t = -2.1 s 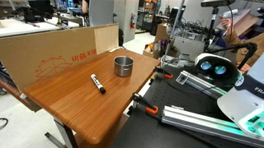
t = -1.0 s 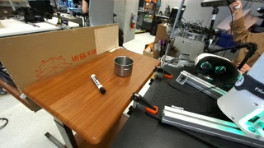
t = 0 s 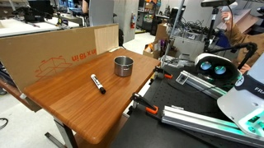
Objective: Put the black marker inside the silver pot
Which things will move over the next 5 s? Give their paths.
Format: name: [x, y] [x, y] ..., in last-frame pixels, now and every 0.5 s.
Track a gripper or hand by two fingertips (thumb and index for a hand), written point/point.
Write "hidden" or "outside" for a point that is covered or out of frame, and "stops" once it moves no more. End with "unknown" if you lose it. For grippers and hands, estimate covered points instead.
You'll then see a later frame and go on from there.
black and white marker: [98, 84] [98, 84] [98, 84] [98, 84] [98, 84] [98, 84] [98, 84] [98, 84] [98, 84] [96, 84] [86, 73]
hand on the left: [226, 13]/[222, 14] [220, 19]/[215, 18] [212, 27]/[206, 28] [205, 32]/[199, 32] [199, 34]/[193, 35] [195, 36]/[189, 36] [193, 36]/[187, 38] [193, 37]/[186, 38] [194, 36]/[187, 37] [196, 31]/[189, 33] [203, 21]/[196, 23]
gripper: outside [166, 8]/outside [146, 35]/[130, 34] [134, 53]/[116, 54] [124, 64]/[104, 66] [114, 74]/[94, 78] [109, 76]/[88, 81] [106, 78]/[88, 83] [99, 81]/[92, 83] [97, 81]/[92, 82] [86, 70]/[81, 71]

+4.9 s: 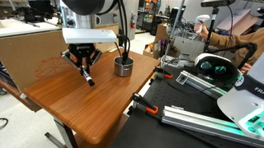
black and white marker: [87, 76] [82, 55] [97, 51] [112, 48] [122, 46] [128, 46] [129, 47] [125, 54] [123, 59] [123, 62] [123, 62]
hand on the left: [202, 21]/[195, 23] [210, 18]/[204, 20] [211, 21]/[205, 23] [211, 26]/[205, 27] [209, 29]/[203, 30] [205, 32]/[200, 33] [203, 35]/[197, 36] [201, 37]/[195, 37] [200, 38]/[194, 38] [201, 37]/[194, 38] [203, 33]/[196, 34]
gripper: [88, 73]/[83, 74] [81, 51]/[76, 52] [96, 35]/[91, 36] [111, 37]/[107, 39] [120, 40]/[116, 41] [128, 41]/[125, 42] [127, 41]/[124, 42] [124, 48]/[121, 49] [121, 52]/[117, 53] [123, 53]/[115, 56] [123, 49]/[108, 54]

